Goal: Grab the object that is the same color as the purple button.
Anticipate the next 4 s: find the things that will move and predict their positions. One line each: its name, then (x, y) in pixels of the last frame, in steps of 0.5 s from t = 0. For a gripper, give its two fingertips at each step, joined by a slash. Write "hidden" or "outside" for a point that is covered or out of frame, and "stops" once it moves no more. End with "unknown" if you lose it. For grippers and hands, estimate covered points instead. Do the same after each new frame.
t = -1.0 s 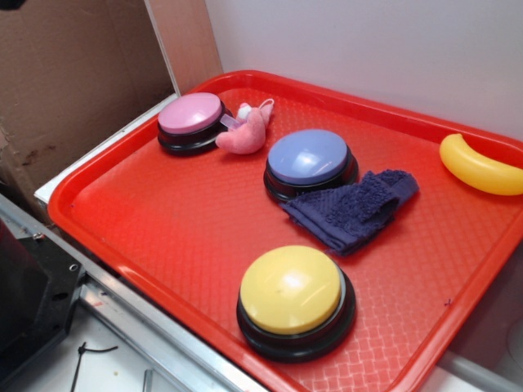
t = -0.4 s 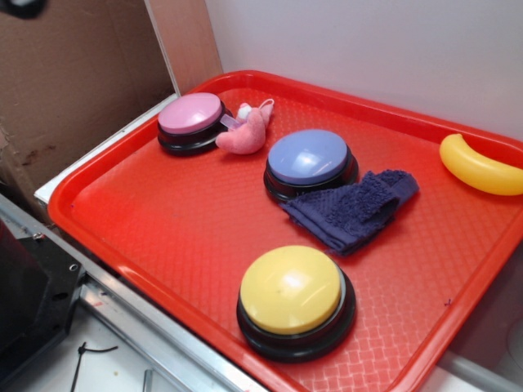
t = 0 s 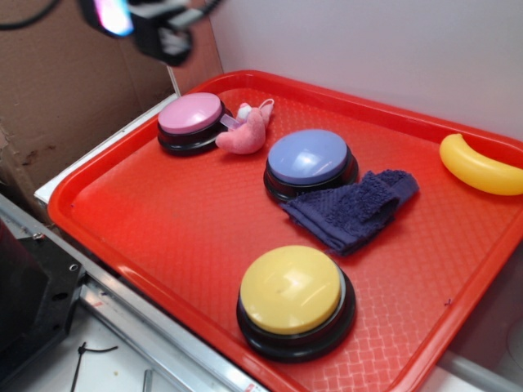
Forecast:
dark purple folded cloth: (351, 210) (351, 210) (351, 210) (350, 210) (350, 210) (349, 209) (343, 203) (286, 127) (211, 68)
robot's right gripper: (137, 42)/(184, 62) (261, 124)/(333, 133) (299, 196)/(373, 203) (310, 224)/(383, 235) (324, 231)/(378, 238) (335, 226)/(370, 231) (325, 207)/(344, 215) (273, 117)/(288, 123) (175, 44)/(186, 48)

